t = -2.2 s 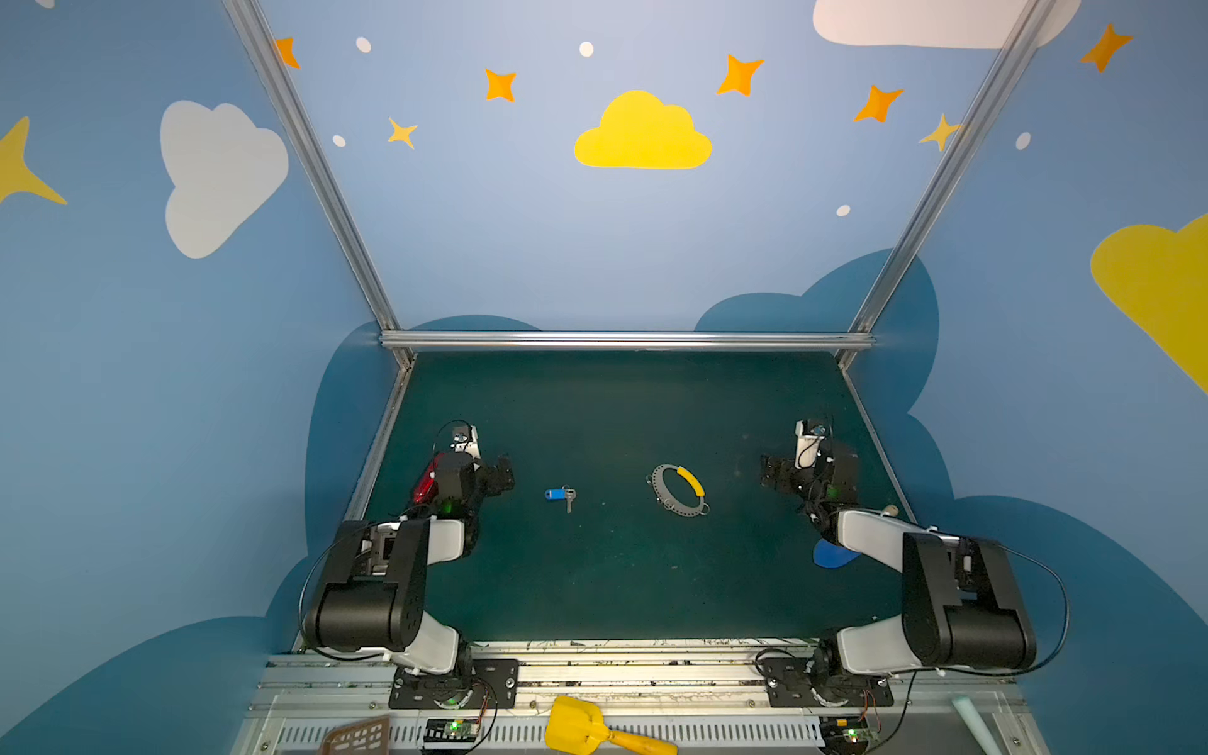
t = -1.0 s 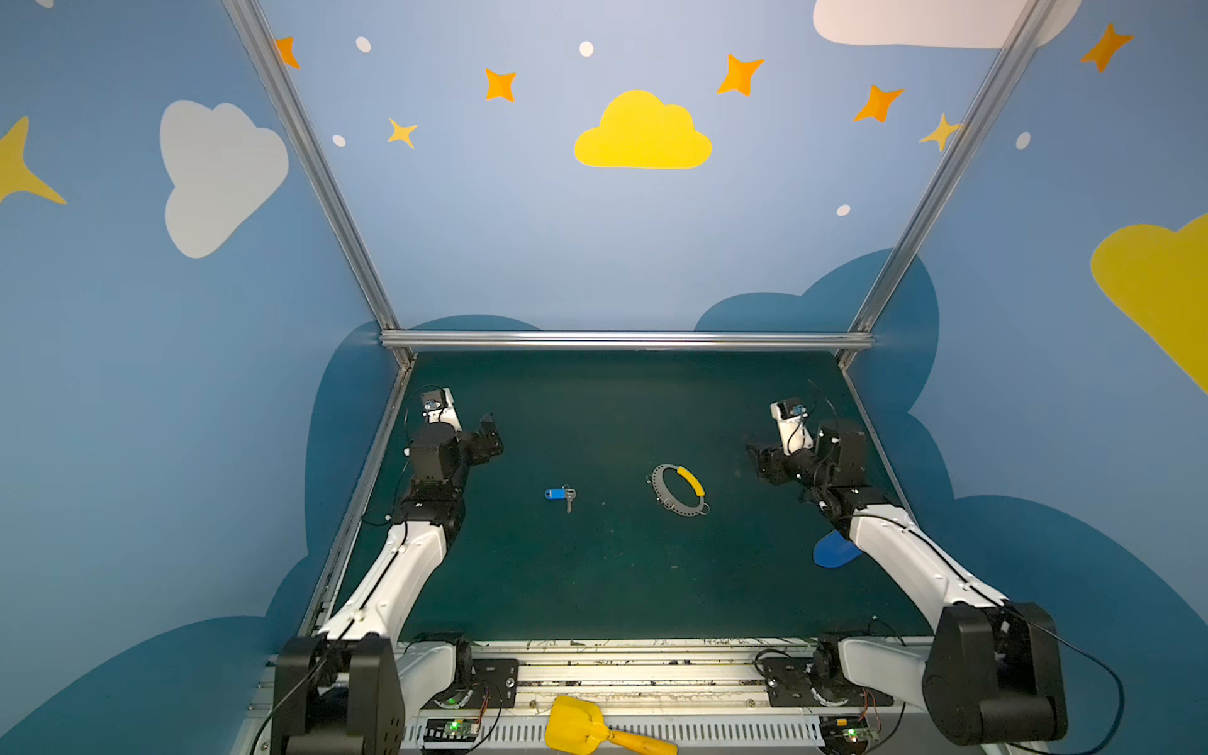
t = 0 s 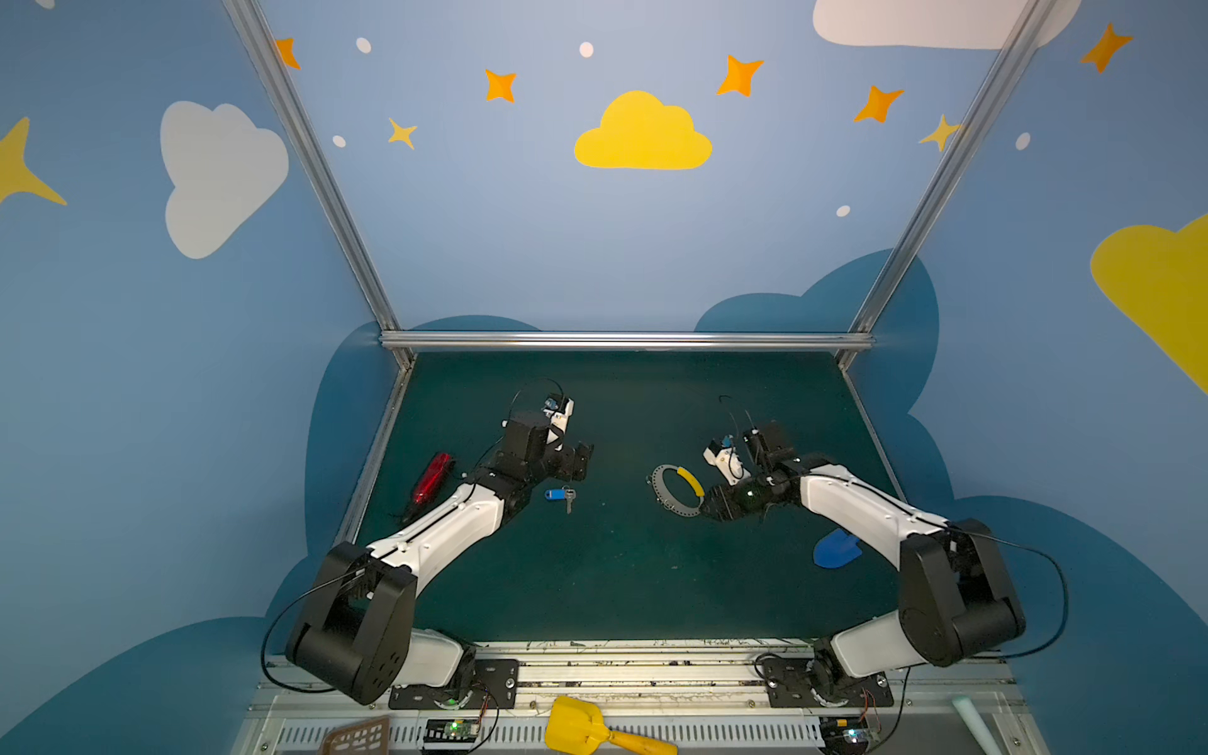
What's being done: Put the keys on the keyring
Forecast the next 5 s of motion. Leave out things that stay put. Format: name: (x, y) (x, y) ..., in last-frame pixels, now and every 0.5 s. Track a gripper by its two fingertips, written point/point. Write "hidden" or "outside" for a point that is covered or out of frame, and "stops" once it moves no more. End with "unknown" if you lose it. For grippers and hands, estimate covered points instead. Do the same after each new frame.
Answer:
metal keyring with yellow grip: (678, 491) (678, 491) (678, 491) (677, 490) (676, 489) (675, 488) (668, 487) (653, 482) (671, 468) stops
left gripper: (591, 447)/(583, 476) (593, 453)/(583, 481) (589, 453)/(579, 484) (587, 455)/(578, 485) (587, 455)/(578, 485) (587, 455)/(578, 485) (590, 453)/(580, 483) (608, 447)/(595, 471) (634, 455)/(625, 468) (655, 468)/(651, 478) (669, 462)/(666, 471)
right gripper: (702, 504)/(715, 519) (683, 496)/(697, 512) (657, 485)/(664, 505) (651, 486)/(656, 504) (651, 491)/(654, 503) (650, 494)/(652, 501) (650, 487)/(652, 493) (659, 457)/(659, 463) (677, 454)/(677, 459) stops

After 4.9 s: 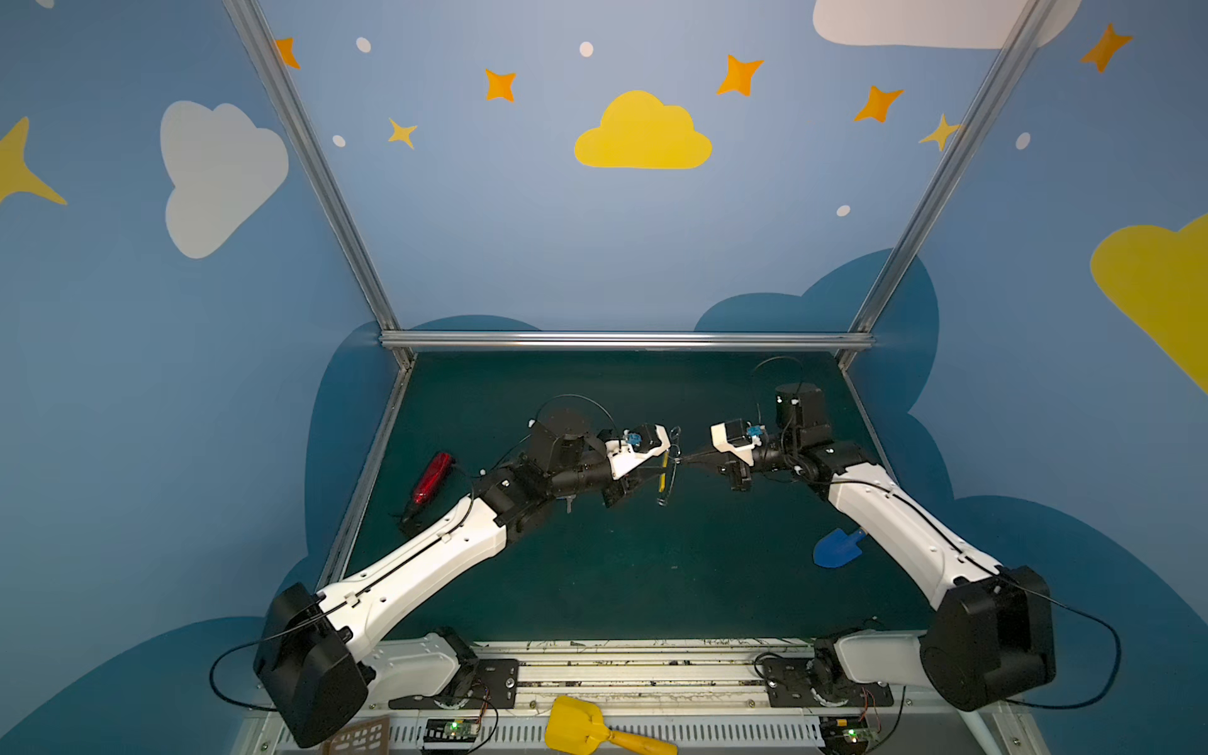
left gripper: (668, 462)/(664, 472) (672, 462)/(670, 468) (678, 462)/(676, 468) (678, 460)/(676, 466) (678, 457)/(676, 462) (681, 447)/(679, 453) (681, 443)/(679, 448) (679, 436)/(677, 442) (678, 438)/(676, 444) stops

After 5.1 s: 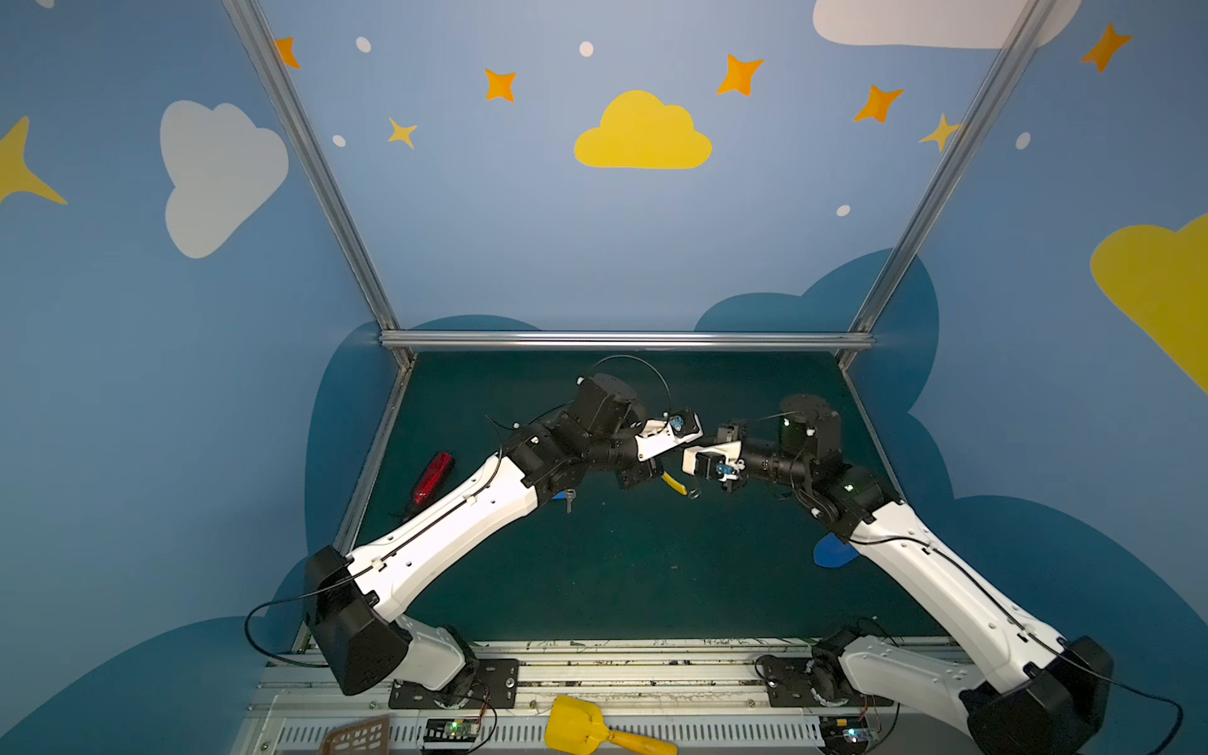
left gripper: (681, 447)/(679, 453) (680, 449)/(678, 454) (671, 447)/(669, 453) (666, 441)/(664, 447) (668, 439)/(666, 444) (671, 440)/(669, 446) (674, 442)/(672, 447) (675, 448)/(673, 455) (674, 451)/(672, 461) (637, 454)/(634, 467) (601, 457)/(595, 473)
right gripper: (683, 445)/(683, 466) (681, 447)/(681, 464) (675, 442)/(675, 454) (672, 437)/(672, 444) (672, 438)/(672, 444) (673, 442)/(673, 447) (674, 445)/(674, 451) (675, 450)/(675, 455) stops

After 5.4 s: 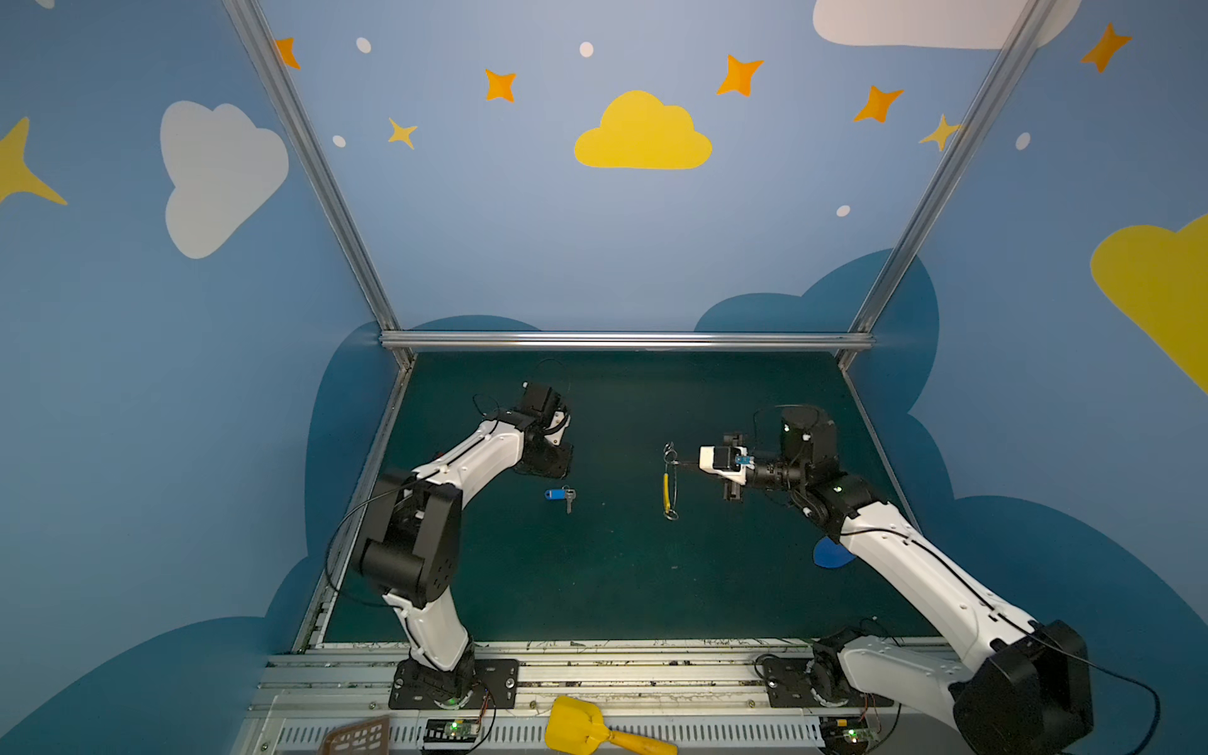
key with blue tag: (561, 496) (561, 496) (561, 496) (561, 496) (561, 498) (562, 498) (563, 497) (577, 485) (609, 467) (635, 465) (649, 463)
left gripper: (572, 459)/(564, 478) (578, 471)/(544, 481) (579, 469)/(543, 484) (581, 474)/(550, 488) (577, 484)/(555, 492) (572, 487)/(558, 492) (570, 488)/(561, 491) (581, 477)/(577, 480) (612, 456)/(610, 461) (637, 450)/(635, 455) (651, 448)/(650, 453)

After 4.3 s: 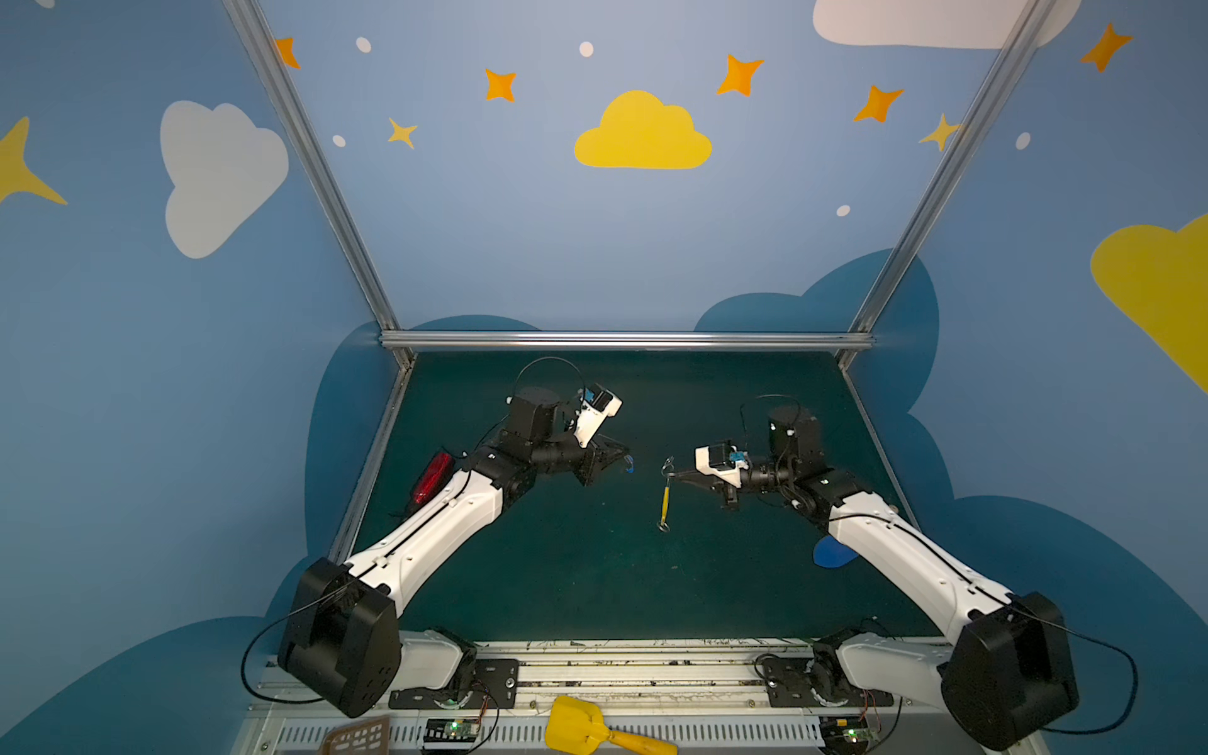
key with blue tag: (629, 466) (644, 463) (655, 464) stops
left gripper: (630, 451)/(629, 457) (646, 448)/(644, 453) (659, 448)/(657, 454) stops

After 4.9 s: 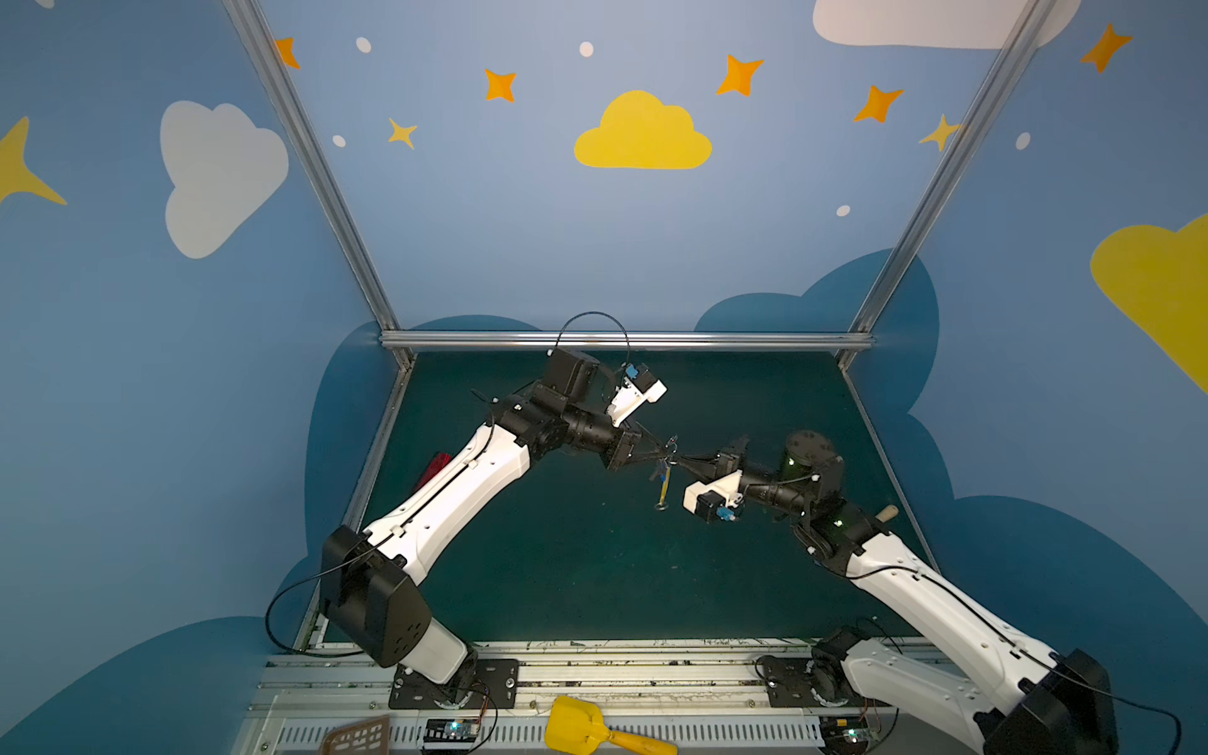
metal keyring with yellow grip: (666, 474) (667, 474) (668, 474) (668, 475) (668, 474) (666, 467) (670, 454) (669, 436) (668, 418) (672, 413) (678, 413)
key with blue tag: (657, 468) (657, 468) (657, 468) (658, 471) (659, 474) (662, 463) (670, 447) (672, 425) (669, 406) stops
left gripper: (666, 451)/(664, 457) (667, 450)/(665, 456) (669, 449)/(667, 454) (670, 450)/(668, 455) (671, 452)/(669, 457) (675, 444)/(672, 450) (688, 433)/(684, 439) (683, 412)/(677, 424) (659, 393)/(650, 412) (645, 390)/(634, 408) (662, 393)/(654, 406)
right gripper: (674, 457)/(674, 462) (674, 456)/(674, 461) (674, 455)/(674, 461) (674, 455)/(674, 461) (674, 453)/(674, 459) (674, 446)/(674, 452) (678, 436)/(676, 442) (677, 419)/(675, 424) (678, 400)/(676, 406) (687, 393)/(685, 399) (691, 392)/(689, 398)

